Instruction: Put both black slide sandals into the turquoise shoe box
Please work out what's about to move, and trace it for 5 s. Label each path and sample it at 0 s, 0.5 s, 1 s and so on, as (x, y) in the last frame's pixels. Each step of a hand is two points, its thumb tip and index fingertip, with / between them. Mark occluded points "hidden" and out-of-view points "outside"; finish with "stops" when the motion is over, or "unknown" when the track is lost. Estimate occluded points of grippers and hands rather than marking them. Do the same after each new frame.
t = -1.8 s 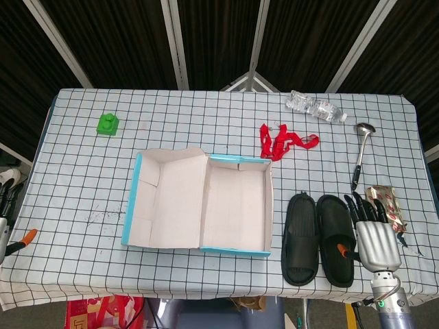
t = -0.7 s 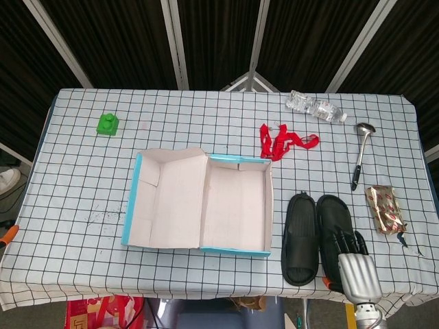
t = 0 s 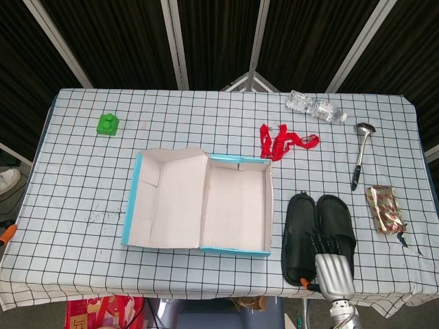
black slide sandal: (300, 239) (300, 239) (300, 239) (300, 239) (298, 238) (298, 235) (300, 226) (309, 210) (296, 199) (273, 199) (255, 198)
right robot hand: (302, 279)/(311, 236) (298, 276)/(305, 234) (294, 272)/(300, 231) (295, 270)/(296, 231) (295, 267)/(296, 232) (296, 265)/(297, 231) (299, 259)/(302, 225) (308, 245)/(313, 212) (296, 232)/(303, 195) (276, 222)/(284, 190) (259, 215)/(268, 186)

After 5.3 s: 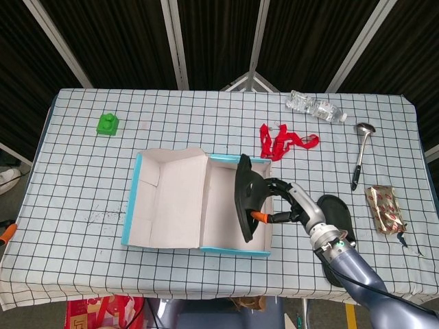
black slide sandal: (248, 197) (236, 199) (231, 196) (226, 201) (223, 199) (223, 201) (223, 202) (226, 202) (228, 202) stops
right robot hand: (252, 214)/(261, 184) (238, 215)/(247, 187) (233, 212)/(242, 186) (228, 215)/(237, 190) (224, 213)/(233, 188) (224, 216)/(233, 191) (224, 221)/(233, 195) (225, 224)/(234, 198) (229, 227)/(236, 199) (230, 230)/(237, 202) (231, 233)/(238, 202)

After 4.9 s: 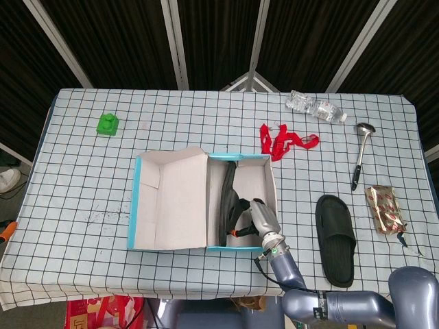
black slide sandal: (230, 204) (229, 204) (228, 204) (226, 202) (226, 197) (233, 193) (239, 197) (234, 190) (229, 183) (231, 187) (232, 190)
turquoise shoe box: (204, 202) (204, 202) (203, 204) (202, 206) (203, 203) (211, 203) (215, 208) (210, 202) (205, 195) (207, 197) (208, 199)
right robot hand: (230, 232)/(238, 202) (231, 233)/(238, 203) (230, 231)/(237, 200) (231, 228)/(236, 192) (235, 221)/(237, 184) (244, 214)/(246, 175) (247, 217)/(250, 178) (243, 210)/(251, 173) (240, 203)/(252, 169) (242, 212)/(251, 178) (249, 214)/(255, 181)

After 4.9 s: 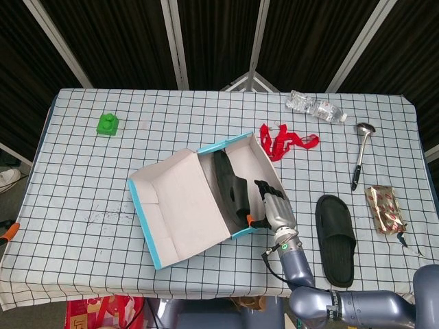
right robot hand: (248, 216)/(254, 181) (252, 208)/(255, 179) (251, 199)/(246, 182) (235, 194)/(226, 191) (226, 203)/(219, 196) (220, 198)/(208, 191) (261, 186)/(262, 151) (338, 230)/(340, 186) (355, 235)/(349, 193) (351, 237)/(344, 198) (344, 236)/(337, 200)

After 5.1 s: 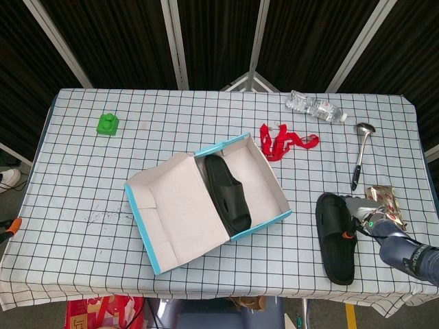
black slide sandal: (228, 194) (228, 194) (228, 194) (228, 194) (228, 194) (228, 194) (228, 194) (227, 194) (225, 196) (220, 202) (218, 206)
black slide sandal: (336, 238) (333, 234) (334, 236) (315, 212) (276, 186) (241, 169) (236, 172) (238, 181) (236, 185) (233, 192) (234, 197)
turquoise shoe box: (206, 202) (206, 202) (206, 202) (206, 202) (206, 202) (206, 202) (206, 202) (206, 202) (204, 203) (201, 207) (198, 212)
right robot hand: (343, 235)/(335, 201) (339, 228)/(333, 197) (343, 230)/(338, 202) (326, 208)/(323, 178) (290, 186)/(286, 151) (258, 173)/(251, 135) (253, 174)/(243, 138) (254, 182)/(242, 148) (249, 186)/(239, 153) (244, 192)/(232, 160) (246, 193)/(231, 167)

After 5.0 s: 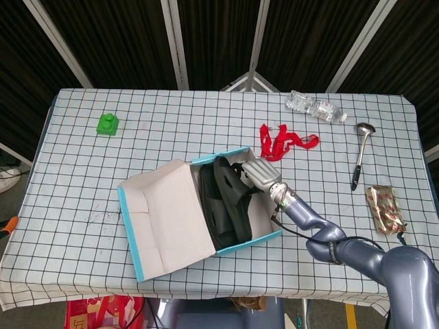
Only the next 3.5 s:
black slide sandal: (218, 206) (225, 207) (230, 206) (233, 202) (236, 202) (252, 202) (268, 206) (268, 206)
black slide sandal: (234, 197) (242, 199) (248, 197) (250, 193) (256, 193) (272, 193) (286, 200) (287, 200)
turquoise shoe box: (198, 212) (205, 214) (209, 213) (212, 210) (217, 207) (232, 203) (249, 208) (248, 208)
right robot hand: (246, 193)/(231, 167) (253, 192)/(238, 168) (258, 191)/(244, 167) (261, 189)/(248, 161) (264, 193)/(251, 160) (279, 190)/(266, 155) (298, 204)/(286, 171) (302, 208)/(289, 175)

